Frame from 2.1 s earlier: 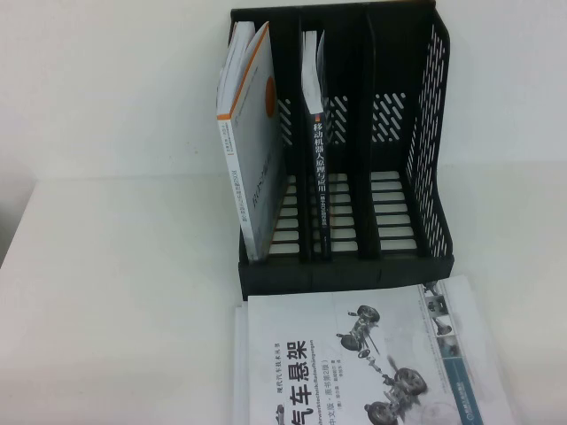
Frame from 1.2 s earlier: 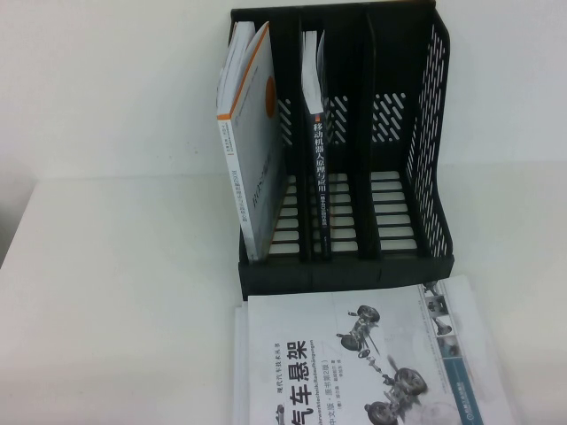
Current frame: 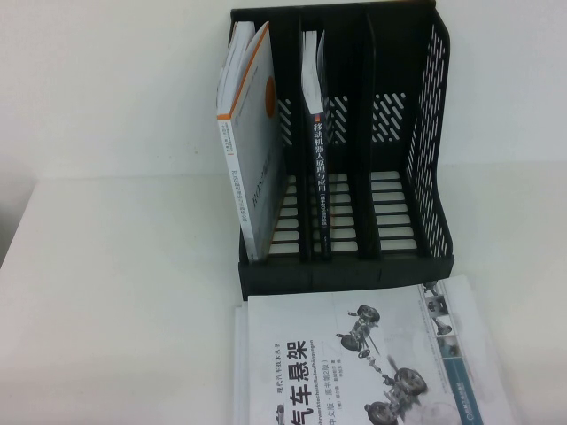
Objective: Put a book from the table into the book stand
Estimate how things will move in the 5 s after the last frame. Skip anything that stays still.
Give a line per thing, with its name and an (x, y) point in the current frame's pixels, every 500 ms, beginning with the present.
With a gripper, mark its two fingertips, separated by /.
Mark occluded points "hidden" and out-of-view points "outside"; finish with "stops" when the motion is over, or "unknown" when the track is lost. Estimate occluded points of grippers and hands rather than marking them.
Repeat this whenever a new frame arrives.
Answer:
robot's left gripper: outside outside outside outside outside outside outside outside outside (135, 304)/(135, 304) (142, 302)/(142, 302)
robot's right gripper: outside outside outside outside outside outside outside outside outside (536, 354)/(536, 354) (503, 374)/(503, 374)

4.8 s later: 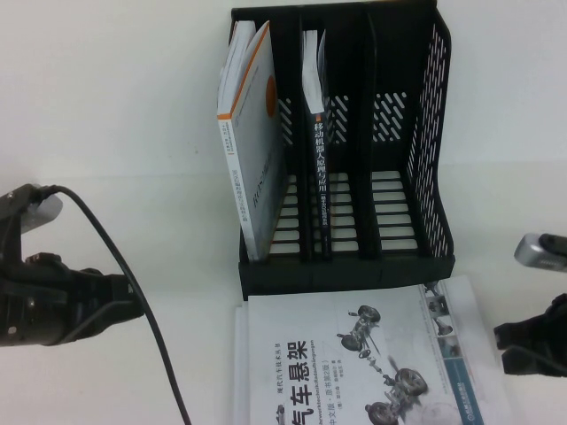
white book with car suspension cover: (369, 374) (357, 371) (344, 366) (336, 362) (335, 367) (335, 367) (335, 367) (329, 368) (317, 368) (300, 369) (290, 370)
robot's left gripper: (142, 304)/(142, 304) (143, 300)/(143, 300) (152, 282)/(159, 279) (145, 272)/(172, 256) (152, 293)/(178, 276) (186, 333)/(209, 316) (218, 332)/(235, 312) (176, 343)/(189, 319) (176, 367)/(193, 333) (201, 373)/(208, 336) (225, 383)/(233, 353)
robot's right gripper: (506, 365)/(506, 365) (497, 372)/(497, 372) (449, 348)/(449, 348) (450, 338)/(450, 338) (468, 363)/(469, 363) (465, 359)/(465, 359) (464, 360)/(465, 360) (456, 374)/(457, 374) (434, 369)/(434, 369) (417, 360)/(417, 360) (403, 363)/(403, 363)

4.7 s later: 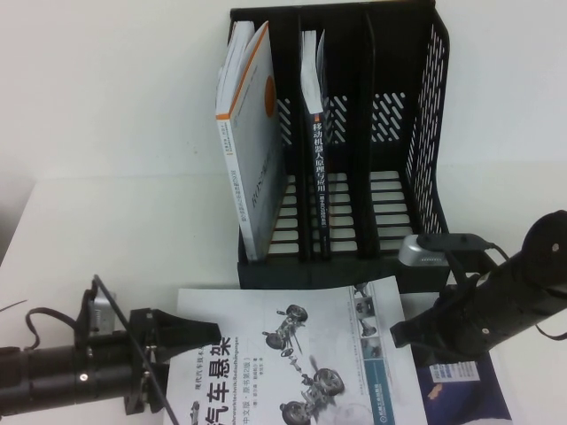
white book with car suspension cover: (291, 369) (289, 371) (287, 373) (268, 351) (251, 254) (293, 140) (339, 105) (364, 120) (374, 126) (381, 124) (385, 139)
robot's left gripper: (214, 374)/(220, 338) (227, 380)/(232, 364) (227, 375)/(229, 367) (216, 338)/(219, 330) (196, 258)/(200, 253) (238, 80)/(249, 75) (299, 62)/(311, 57) (325, 86)/(337, 81) (345, 91)/(357, 86) (350, 99)/(362, 94) (365, 106)/(380, 101)
robot's right gripper: (408, 361)/(408, 361) (404, 363)/(404, 363) (406, 364)/(406, 364) (411, 359)/(412, 359) (454, 336)/(454, 336) outside outside stops

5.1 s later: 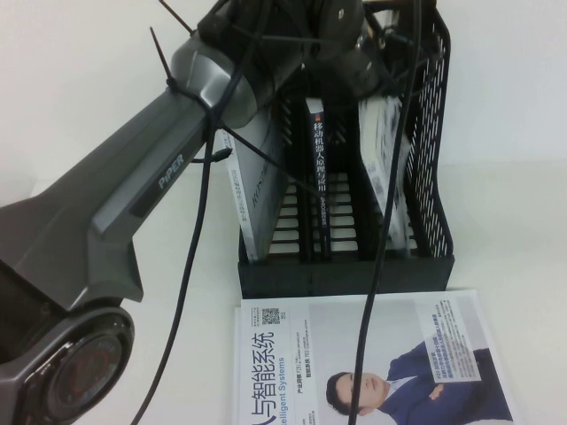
robot's left gripper: (365, 95)/(391, 85) (365, 30)/(405, 20) outside outside outside outside outside (42, 22)/(43, 22) (94, 211)/(95, 211) (86, 221)/(86, 221) (181, 215)/(181, 215)

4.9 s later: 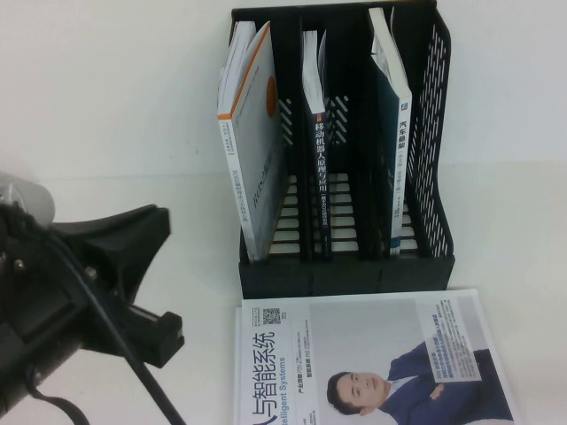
robot's left gripper: (175, 220)/(175, 220) (100, 241)/(100, 241) outside outside outside outside outside outside stops

